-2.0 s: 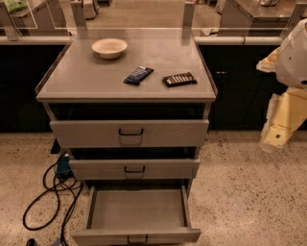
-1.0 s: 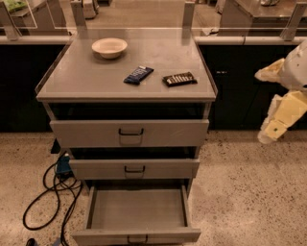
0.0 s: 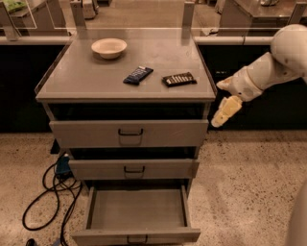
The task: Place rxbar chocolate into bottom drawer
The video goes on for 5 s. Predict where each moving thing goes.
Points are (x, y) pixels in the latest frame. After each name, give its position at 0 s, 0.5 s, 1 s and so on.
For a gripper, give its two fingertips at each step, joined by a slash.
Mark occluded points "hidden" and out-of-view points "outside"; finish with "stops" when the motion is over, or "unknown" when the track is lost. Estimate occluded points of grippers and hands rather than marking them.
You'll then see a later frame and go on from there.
yellow robot gripper: (215, 124)/(218, 85) (207, 118)/(214, 79) (198, 113)/(209, 73) (194, 107)/(202, 67) (189, 98)/(198, 57) (186, 98)/(197, 63) (187, 95)/(199, 62) (185, 96)/(197, 66) (184, 96)/(197, 67) (183, 94)/(195, 65) (180, 88)/(193, 59)

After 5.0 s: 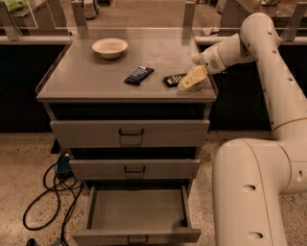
black chocolate RXBAR: (180, 80) (180, 80) (180, 80) (182, 79) (183, 79) (184, 72) (190, 57) (208, 38) (219, 29) (207, 86) (184, 136)
yellow robot gripper: (180, 88)/(193, 59) (177, 88)/(190, 60) (174, 86)/(187, 63) (174, 82)/(179, 71) (175, 80)/(177, 74) (179, 70)/(180, 65) (188, 49)/(188, 45) (205, 28)/(204, 23) (217, 17)/(216, 10) (206, 74)/(204, 68) (181, 126)/(180, 123)

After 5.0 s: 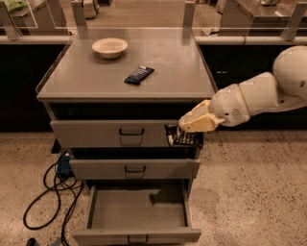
black chocolate RXBAR: (184, 136) (180, 137) (176, 138) (171, 143) (165, 159) (161, 170) (153, 196) (157, 204) (154, 207) (155, 196) (162, 184)
yellow robot gripper: (181, 126)/(180, 123) (177, 128)/(176, 124) (172, 130)/(172, 126) (167, 137)/(167, 133) (160, 153)/(160, 149) (156, 166)/(157, 162) (151, 193)/(151, 189) (155, 202)/(155, 198) (153, 204)/(153, 200) (153, 193)/(153, 190) (161, 181)/(162, 177)

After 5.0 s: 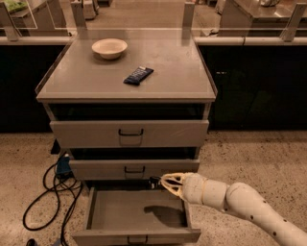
black chocolate RXBAR: (162, 184) (163, 180) (165, 172) (165, 174) (166, 176) (165, 184) (166, 197) (166, 198) (166, 202) (166, 205) (166, 206)
yellow robot gripper: (161, 181)/(162, 177) (161, 177)/(162, 173) (163, 171)/(164, 167) (164, 173)/(165, 170) (165, 174)/(166, 171) (162, 181)/(163, 178) (163, 192)/(164, 190) (163, 193)/(164, 191) (163, 198)/(164, 196) (163, 201)/(164, 198) (164, 202)/(165, 199)

